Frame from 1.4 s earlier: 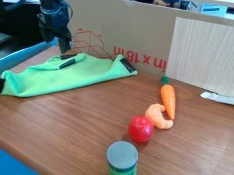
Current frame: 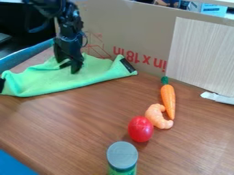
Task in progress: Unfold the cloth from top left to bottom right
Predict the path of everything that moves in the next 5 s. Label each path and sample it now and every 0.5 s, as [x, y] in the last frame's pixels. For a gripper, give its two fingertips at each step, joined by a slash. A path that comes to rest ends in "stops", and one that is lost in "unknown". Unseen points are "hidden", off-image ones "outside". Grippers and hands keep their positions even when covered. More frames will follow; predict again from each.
green cloth: [67, 75] [67, 74] [67, 74] [67, 74] [67, 74] [67, 73] [68, 71] [68, 70] [68, 72] [65, 75] [62, 80]
robot gripper: [59, 62]/[74, 73] [58, 59]/[73, 70] [57, 56]/[71, 67] [59, 57]/[69, 64] [64, 62]/[67, 64] [64, 61]/[66, 63] [62, 55]/[65, 56] [62, 56]/[65, 57] [57, 61]/[61, 62] [51, 69]/[54, 70] [49, 93]/[54, 95]

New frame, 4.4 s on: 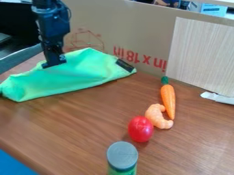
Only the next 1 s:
green cloth: [65, 74] [62, 79] [57, 90]
robot gripper: [51, 64]/[54, 65] [49, 88]/[54, 90] [50, 113]/[59, 116]

